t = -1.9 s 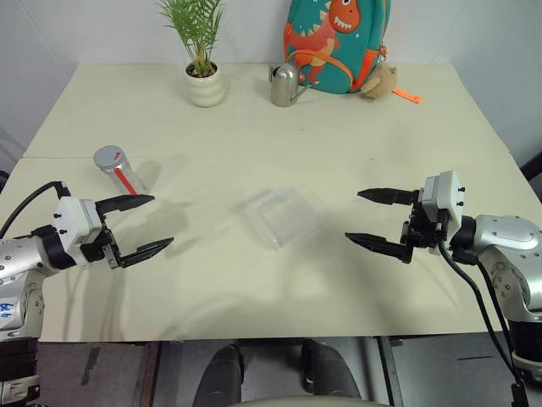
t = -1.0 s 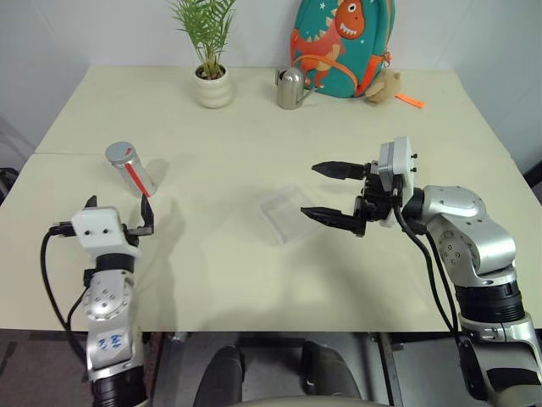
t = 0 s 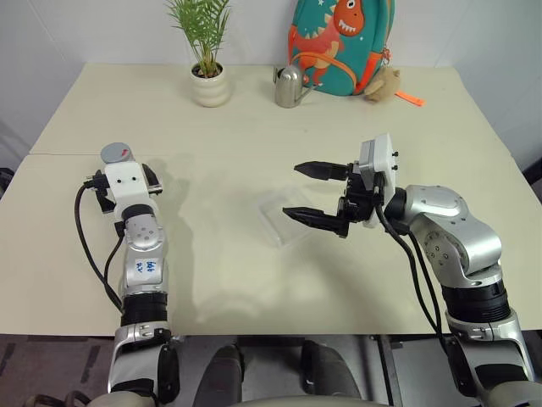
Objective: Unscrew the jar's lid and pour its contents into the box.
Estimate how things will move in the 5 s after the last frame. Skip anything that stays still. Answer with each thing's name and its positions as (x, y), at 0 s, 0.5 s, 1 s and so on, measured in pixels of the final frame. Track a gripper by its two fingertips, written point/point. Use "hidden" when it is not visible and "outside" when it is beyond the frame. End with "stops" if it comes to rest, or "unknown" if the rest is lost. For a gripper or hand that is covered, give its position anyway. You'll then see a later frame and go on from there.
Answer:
silver jar with red stripe: (128, 172) (151, 166) (174, 161) (205, 174) (227, 190) (249, 207) (257, 214) (250, 190) stops
grey lid with red arrow: (116, 154) (140, 146) (165, 137) (197, 149) (221, 165) (246, 181) (255, 186) (247, 163) (250, 158) (251, 160) (250, 163)
left gripper: (110, 168)/(143, 164) (139, 159)/(166, 162) (168, 149)/(189, 161) (201, 162)/(219, 179) (226, 177)/(239, 198) (251, 192)/(260, 216) (259, 197)/(267, 224) (252, 175)/(261, 198) (254, 170)/(263, 193) (254, 172)/(264, 195) (254, 174)/(263, 198)
right gripper: (293, 168)/(282, 209) (283, 151)/(269, 193) (274, 133)/(255, 176) (252, 134)/(237, 175) (241, 149)/(235, 187) (230, 164)/(232, 199) (222, 156)/(234, 204) (239, 137)/(236, 185) (232, 134)/(222, 176) (232, 133)/(224, 176) (235, 132)/(229, 178)

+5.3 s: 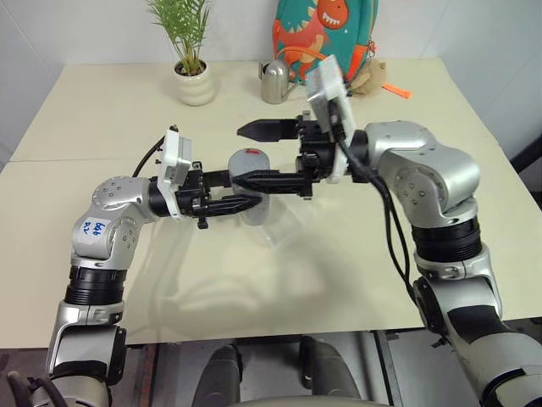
silver jar with red stripe: (252, 190) (252, 190) (252, 189) (252, 189) (249, 188) (244, 187) (238, 183) (234, 167) (235, 155) (243, 149) (258, 137)
grey lid with red arrow: (249, 165) (250, 165) (249, 164) (249, 165) (279, 167) (327, 172) (384, 190) (394, 211) (400, 223) stops
left gripper: (253, 176)/(263, 199) (253, 176)/(263, 199) (253, 176)/(262, 198) (252, 176)/(262, 198) (250, 175)/(260, 198) (245, 174)/(255, 197) (239, 171)/(249, 192) (235, 158)/(246, 176) (236, 146)/(247, 165) (245, 137)/(254, 163) (259, 144)/(267, 129)
right gripper: (236, 131)/(231, 179) (243, 141)/(237, 185) (260, 141)/(253, 183) (254, 140)/(249, 183) (277, 145)/(270, 183) (326, 155)/(314, 181) (386, 179)/(369, 194) (399, 177)/(376, 198) (395, 180)/(371, 208) (366, 190)/(348, 228) (359, 190)/(341, 229)

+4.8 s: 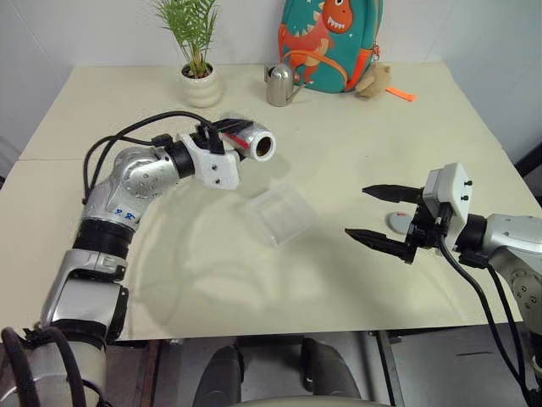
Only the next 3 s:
silver jar with red stripe: (248, 138) (274, 134) (269, 145) (194, 143) (151, 162) (140, 175) (128, 187)
left gripper: (246, 142)/(254, 122) (279, 146)/(286, 138) (275, 156)/(281, 150) (183, 137)/(208, 144) (134, 161)/(165, 170) (121, 182)/(153, 200) (108, 204)/(141, 230)
right gripper: (362, 190)/(345, 230) (354, 191)/(335, 228) (351, 192)/(333, 229) (344, 196)/(328, 233) (337, 193)/(323, 232) (333, 192)/(321, 231) (329, 191)/(319, 230)

